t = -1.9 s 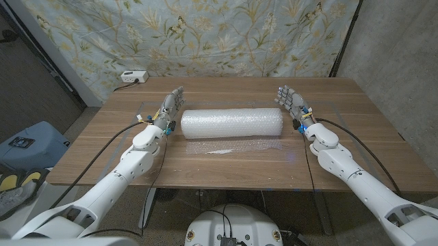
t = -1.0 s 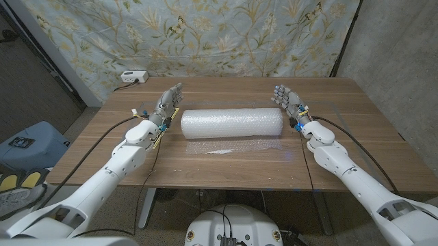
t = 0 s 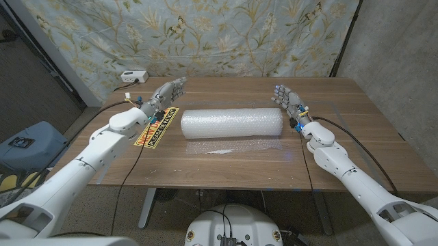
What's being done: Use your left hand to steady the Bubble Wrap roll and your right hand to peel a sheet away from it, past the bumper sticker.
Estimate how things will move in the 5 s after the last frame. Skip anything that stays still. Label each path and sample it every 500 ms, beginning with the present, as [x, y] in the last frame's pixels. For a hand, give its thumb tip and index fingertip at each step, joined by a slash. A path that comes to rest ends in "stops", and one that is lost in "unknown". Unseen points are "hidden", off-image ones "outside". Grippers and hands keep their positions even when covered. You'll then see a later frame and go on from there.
left robot hand: [179, 81]/[185, 78] [189, 76]/[196, 74] [197, 73]/[205, 72] [202, 76]/[211, 76] [208, 79]/[216, 82] [214, 82]/[223, 87] [216, 85]/[224, 92] [219, 88]/[226, 97] [224, 91]/[229, 100] [227, 97]/[232, 105] [230, 109]/[231, 108]
right robot hand: [282, 85]/[276, 87] [284, 84]/[278, 85] [286, 82]/[281, 83] [288, 80]/[283, 82] [289, 80]/[284, 81] [292, 78]/[286, 80] [294, 77]/[288, 79] [296, 76]/[290, 78] [297, 75]/[292, 77] stops

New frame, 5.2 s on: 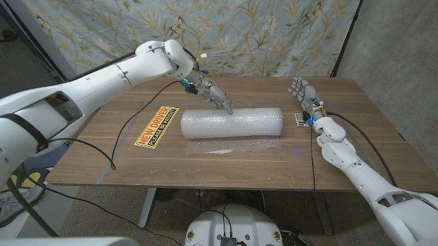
bubble wrap roll: [232, 128] [231, 127] [231, 126] [232, 126] [233, 126] [232, 126] [231, 124] [230, 123] [229, 120] [229, 113] [229, 106]
left robot hand: [231, 113]/[230, 108] [230, 117]/[230, 108] [230, 119]/[231, 108] [229, 121]/[231, 108] [229, 123]/[232, 109] [228, 125]/[231, 109] [226, 125]/[229, 109] [225, 123]/[227, 107] [224, 119]/[225, 104] [223, 111]/[222, 97] [222, 104]/[219, 90]
right robot hand: [300, 77]/[295, 78] [302, 79]/[297, 80] [303, 81]/[299, 82] [305, 82]/[300, 83] [306, 83]/[301, 84] [306, 84]/[300, 86] [304, 86]/[299, 87] [303, 86]/[298, 88] [301, 87]/[297, 89] [298, 85]/[293, 87] [295, 84]/[290, 86]

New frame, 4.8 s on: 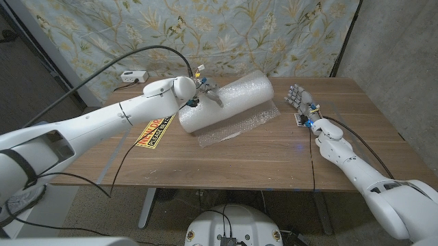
bubble wrap roll: [229, 107] [229, 103] [232, 96] [235, 91] [237, 85] [238, 78] [240, 71] [240, 67] [239, 67] [239, 71] [240, 75]
left robot hand: [222, 106]/[220, 92] [222, 101]/[218, 87] [225, 96]/[220, 83] [227, 91]/[221, 78] [228, 86]/[222, 74] [228, 81]/[222, 71] [228, 75]/[222, 68] [228, 74]/[223, 68] [227, 74]/[223, 71] [226, 77]/[223, 75] [227, 80]/[224, 78]
right robot hand: [296, 85]/[291, 87] [294, 83]/[289, 85] [295, 83]/[290, 85] [296, 84]/[291, 86] [296, 84]/[291, 85] [296, 83]/[290, 84] [294, 82]/[289, 84] [293, 83]/[287, 85] [294, 82]/[289, 85] [297, 77]/[291, 81] [293, 73]/[286, 79]

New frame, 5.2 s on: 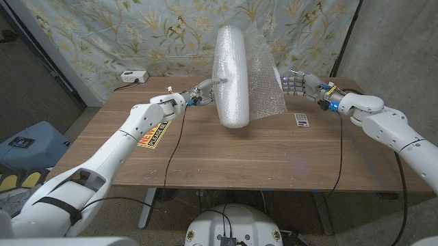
bubble wrap roll: [241, 77] [244, 79] [246, 82] [248, 83] [248, 83] [250, 85] [253, 87] [254, 89] [255, 89] stops
left robot hand: [227, 81]/[225, 79] [229, 82]/[227, 82] [232, 84]/[230, 84] [235, 85]/[233, 85] [238, 85]/[235, 86] [239, 84]/[237, 87] [239, 83]/[237, 88] [236, 83]/[237, 90] [235, 82]/[238, 90] [235, 80]/[239, 91] [233, 79]/[240, 90]
right robot hand: [290, 71]/[283, 79] [280, 70]/[275, 78] [270, 70]/[268, 78] [265, 75]/[265, 80] [264, 80]/[264, 85] [265, 82]/[265, 87] [267, 82]/[266, 87] [270, 81]/[268, 86] [272, 78]/[270, 84] [274, 76]/[272, 81] [276, 74]/[274, 79]

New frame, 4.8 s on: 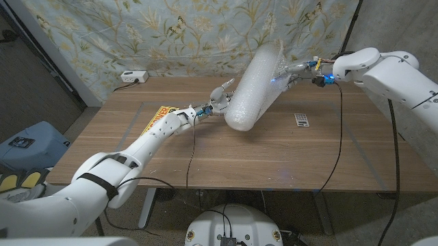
bubble wrap roll: [257, 86] [255, 85] [254, 85] [255, 85] [256, 85] [258, 87] [259, 87] [260, 87] [262, 87] [264, 89] [265, 90]
left robot hand: [233, 79]/[240, 90] [233, 79]/[239, 90] [233, 79]/[239, 91] [234, 80]/[238, 91] [234, 81]/[238, 92] [234, 82]/[237, 94] [232, 82]/[236, 96] [231, 83]/[236, 97] stops
right robot hand: [275, 74]/[273, 80] [277, 72]/[275, 78] [279, 68]/[277, 73] [280, 64]/[277, 69] [282, 61]/[279, 67] [284, 60]/[281, 65] [289, 59]/[286, 65] [294, 59]/[291, 64] [299, 58]/[296, 64] [304, 58]/[302, 63] [310, 57]/[307, 62]

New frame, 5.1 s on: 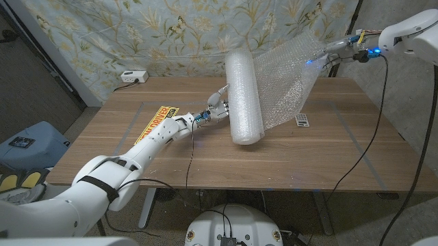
bubble wrap roll: [265, 90] [266, 93] [268, 96] [265, 99] [262, 100] [258, 102] [252, 105] [246, 107] [242, 108] [238, 109] [235, 109]
left robot hand: [229, 85]/[235, 100] [228, 86]/[235, 102] [227, 88]/[235, 104] [225, 88]/[233, 105] [223, 88]/[230, 105] [220, 89]/[227, 106] [217, 92]/[223, 108] [214, 94]/[220, 110] [210, 95]/[216, 111] [207, 96]/[213, 112] [205, 96]/[211, 112]
right robot hand: [311, 57]/[308, 62] [318, 57]/[315, 62] [324, 59]/[320, 64] [322, 61]/[318, 66] [319, 61]/[316, 67] [317, 63]/[314, 69] [312, 68]/[309, 74] [307, 72]/[304, 79] [301, 75]/[298, 83] [295, 78]/[292, 88] [291, 80]/[289, 90]

